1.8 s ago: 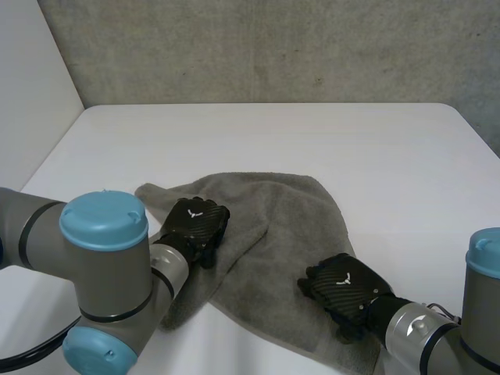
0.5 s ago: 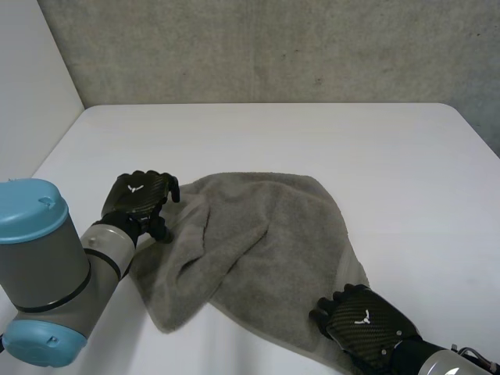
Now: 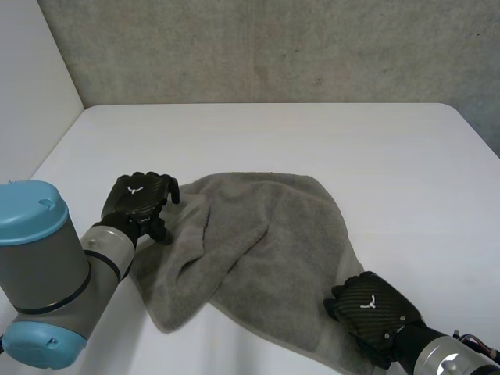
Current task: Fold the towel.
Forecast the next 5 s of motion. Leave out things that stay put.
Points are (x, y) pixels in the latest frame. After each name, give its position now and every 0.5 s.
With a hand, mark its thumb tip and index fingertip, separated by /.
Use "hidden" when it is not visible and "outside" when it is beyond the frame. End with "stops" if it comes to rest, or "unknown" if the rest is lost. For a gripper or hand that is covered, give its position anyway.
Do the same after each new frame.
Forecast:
grey towel: (258, 258) (258, 258) (257, 256) (256, 253) (249, 242) (273, 234) (280, 234) (280, 235) (281, 235) (283, 233) (287, 202)
left robot hand: (167, 240)/(177, 202) (167, 241)/(177, 202) (169, 243)/(179, 204) (172, 245)/(180, 206) (170, 242)/(179, 202) (160, 255)/(172, 212) (158, 285)/(183, 245) (159, 290)/(186, 251) (165, 279)/(186, 250) (168, 271)/(186, 248) (128, 200)/(141, 177)
right robot hand: (377, 363)/(330, 312) (383, 356)/(330, 285) (378, 353)/(332, 295) (373, 350)/(333, 304) (381, 298)/(354, 262) (433, 239)/(420, 207) (445, 233)/(433, 201) (441, 239)/(428, 209) (438, 244)/(424, 213) (437, 246)/(423, 215) (455, 193)/(440, 158)

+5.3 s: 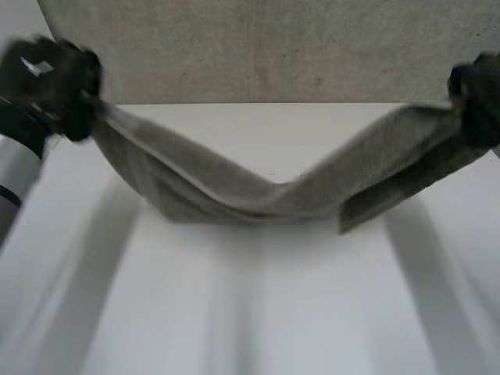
grey towel: (291, 172) (276, 156) (261, 141) (266, 196) (297, 229) (273, 78) (259, 176) (283, 215) (291, 216) (293, 212) (293, 216)
left robot hand: (86, 133)/(96, 105) (105, 136)/(113, 112) (124, 139)/(129, 118) (110, 202)/(121, 176) (102, 195)/(112, 166) outside (109, 223)/(119, 201) (95, 228)/(107, 200) (122, 212)/(132, 188) (152, 185)/(158, 158) (159, 190)/(168, 128)
right robot hand: (473, 141)/(456, 102) (440, 138)/(424, 104) (407, 135)/(391, 107) (416, 202)/(396, 170) (461, 188)/(434, 155) outside (415, 221)/(391, 188) (470, 212)/(443, 174) (459, 204)/(438, 173) (438, 192)/(425, 161) (451, 204)/(442, 145)

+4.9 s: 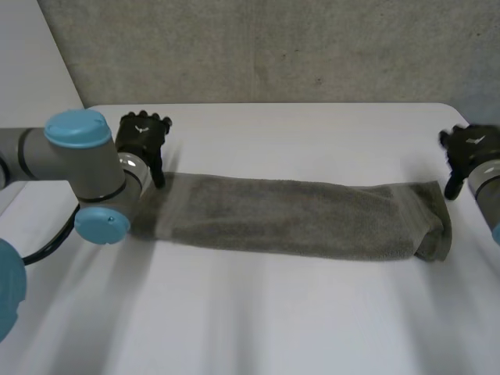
grey towel: (293, 216) (293, 216) (293, 216) (293, 216) (293, 217) (293, 217) (293, 217) (347, 224) (332, 226) (295, 227) (295, 227)
left robot hand: (160, 185)/(168, 123) (154, 211)/(169, 145) (155, 220)/(170, 154) (156, 227)/(172, 161) (158, 232)/(175, 166) (159, 233)/(177, 167) (160, 233)/(177, 166) (160, 234)/(177, 166) (159, 224)/(176, 153) (159, 212)/(175, 138) (218, 223)/(242, 153)
right robot hand: (450, 196)/(443, 138) (457, 237)/(439, 173) (451, 254)/(438, 206) (454, 260)/(443, 230) (472, 251)/(464, 230) (435, 265)/(427, 235) (442, 256)/(431, 234) outside outside (252, 242)/(205, 195) (355, 258)/(325, 211)

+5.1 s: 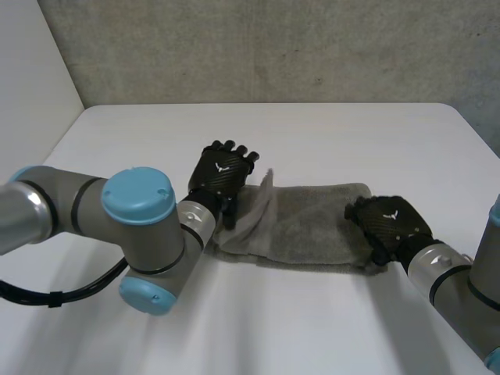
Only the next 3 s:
grey towel: (295, 227) (295, 227) (301, 226) (280, 223) (275, 224) (274, 226) (273, 228)
left robot hand: (230, 226)/(255, 156) (258, 221)/(283, 145) (232, 221)/(248, 152) (204, 219)/(214, 145) (208, 218)/(218, 141) (219, 217)/(230, 139) (228, 216)/(240, 138)
right robot hand: (376, 261)/(349, 214) (372, 273)/(351, 230) (384, 260)/(369, 230) (272, 262)/(253, 231) (271, 242)/(252, 198) (305, 215)/(288, 157) (332, 193)/(316, 123)

